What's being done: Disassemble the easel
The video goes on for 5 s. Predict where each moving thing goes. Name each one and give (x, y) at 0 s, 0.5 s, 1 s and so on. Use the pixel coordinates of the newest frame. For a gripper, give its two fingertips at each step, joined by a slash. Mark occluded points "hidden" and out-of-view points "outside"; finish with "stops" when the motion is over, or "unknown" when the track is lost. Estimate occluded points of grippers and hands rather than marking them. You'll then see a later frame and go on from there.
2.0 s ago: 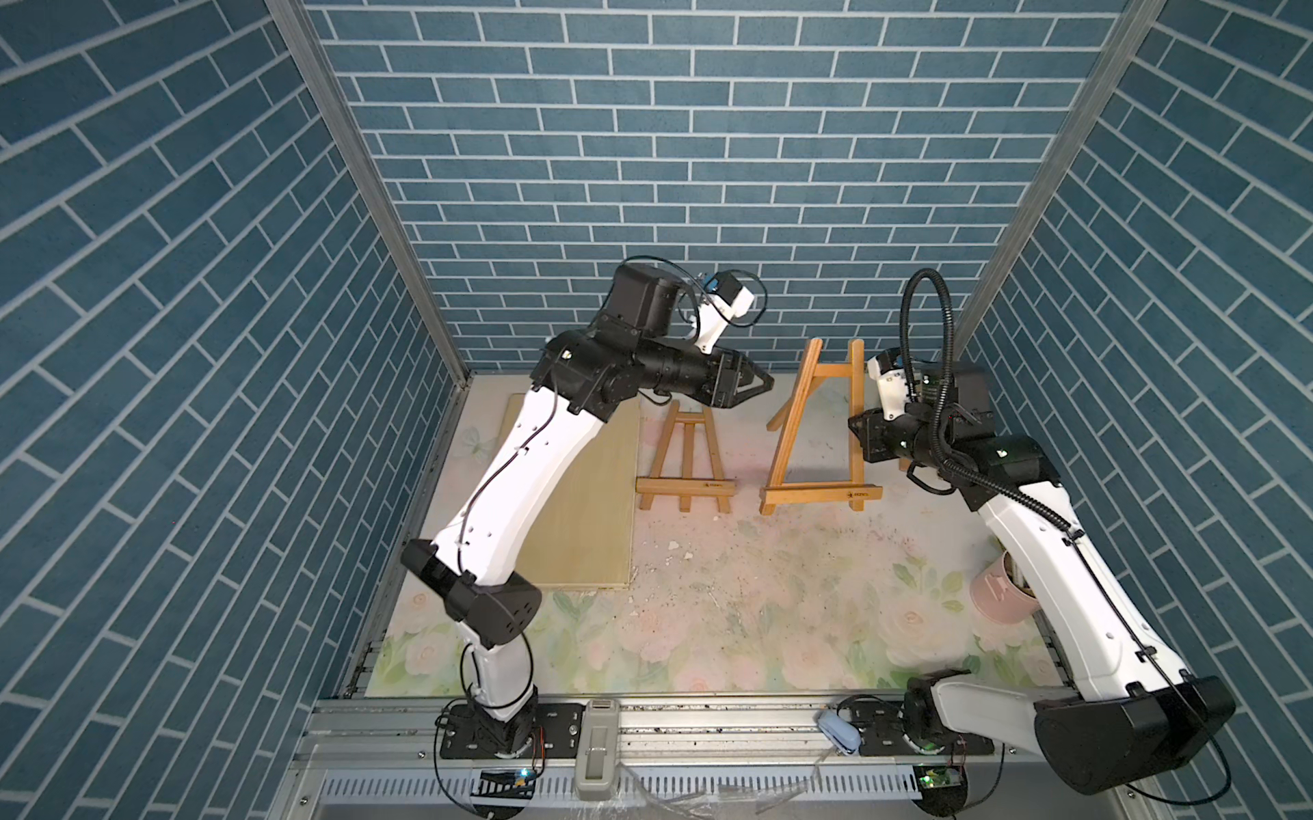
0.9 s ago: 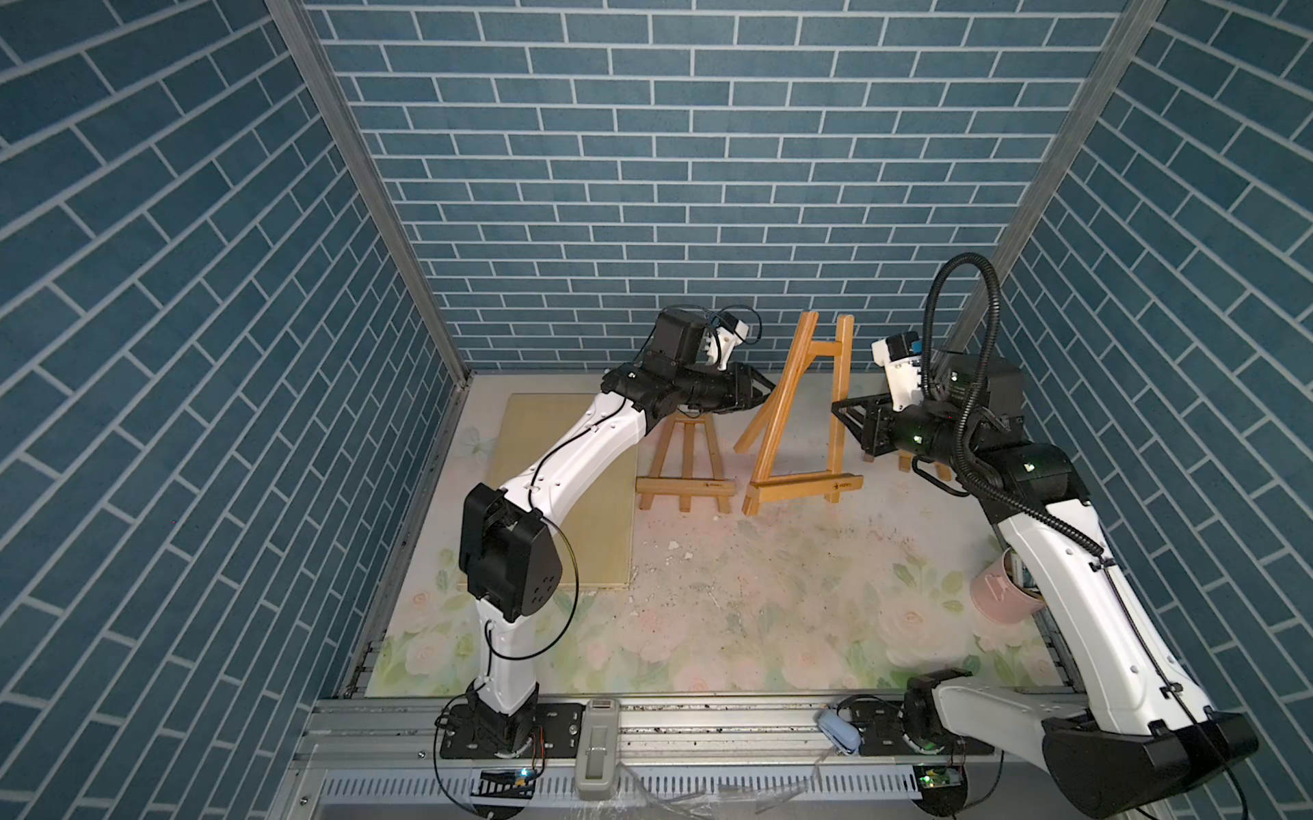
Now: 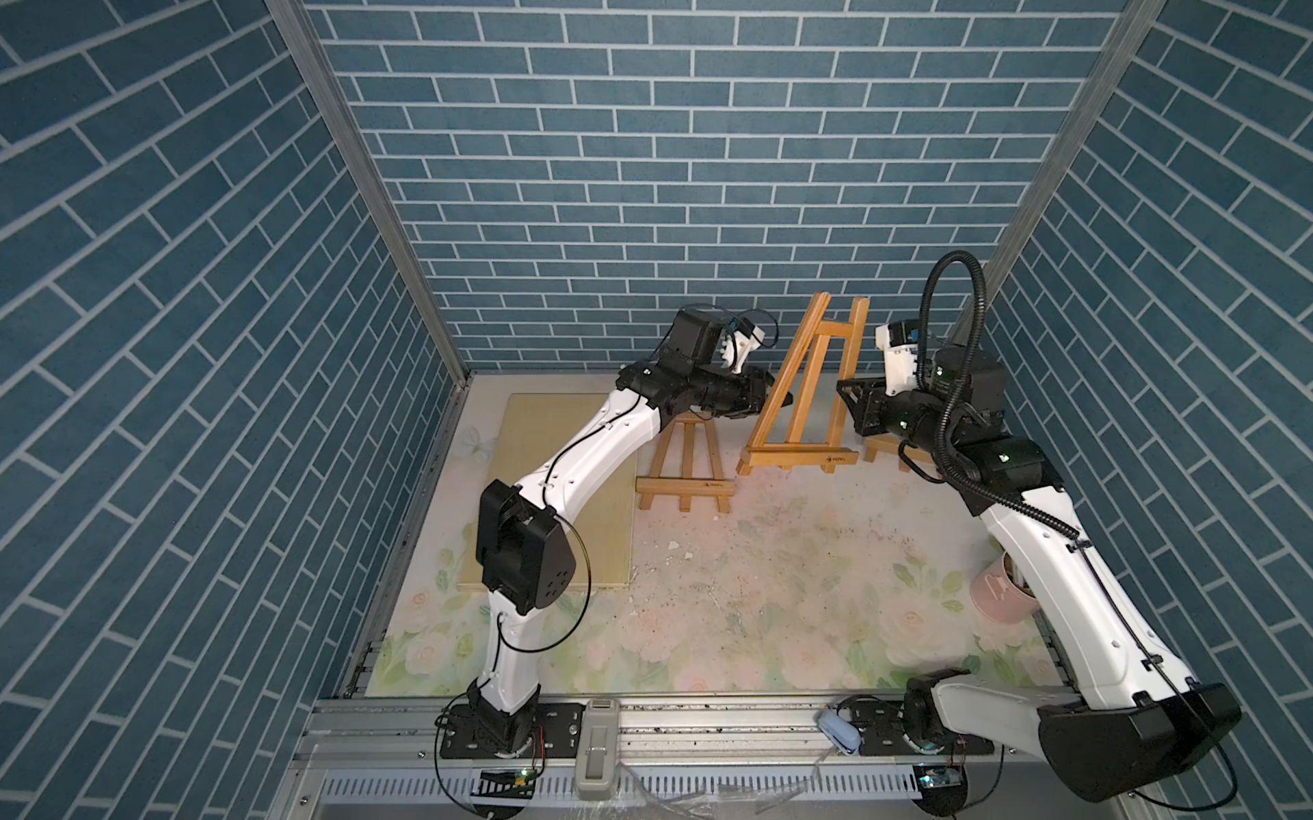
wooden easel: (808, 392) (835, 405) (816, 437) (804, 441) stops
left gripper: (792, 394)/(790, 402) (652, 384)/(647, 392) (629, 389)/(624, 397) (615, 394)/(611, 402) (611, 396)/(607, 404) (609, 393)/(605, 403) (608, 396)/(604, 406) (605, 397)/(601, 408) (600, 396)/(595, 413) (590, 429)/(587, 454) (561, 495)/(561, 521)
right gripper: (839, 383)/(839, 392) (863, 386)/(863, 396) (831, 399)/(833, 409) (816, 402)/(818, 412) (812, 404)/(814, 414) (810, 398)/(814, 411) (814, 389)/(818, 403) (826, 379)/(830, 396) (871, 391)/(873, 411) (903, 455)/(901, 479) (902, 463)/(899, 487)

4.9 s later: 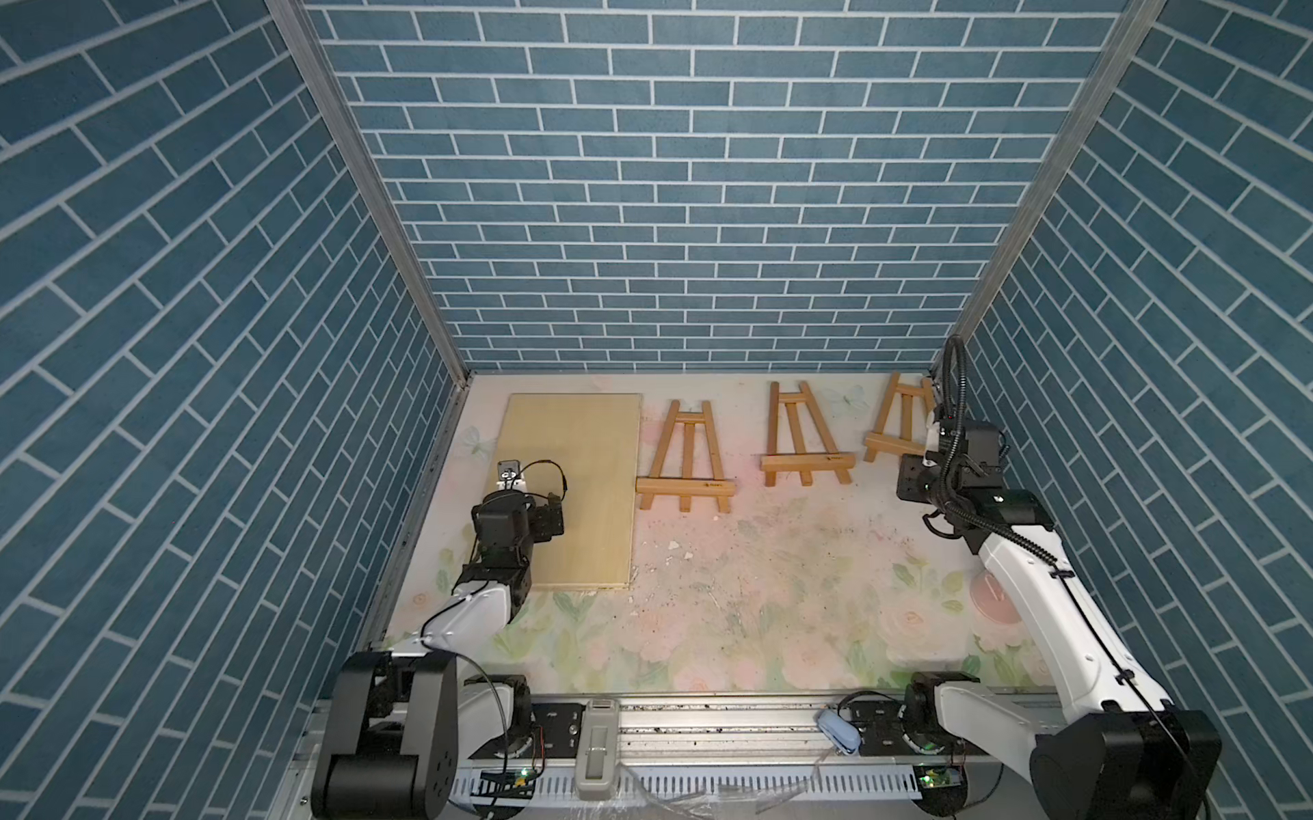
right gripper: (903, 459)/(901, 484) (899, 472)/(896, 497) (893, 498)/(889, 523) (881, 487)/(879, 514) (875, 481)/(872, 508) stops

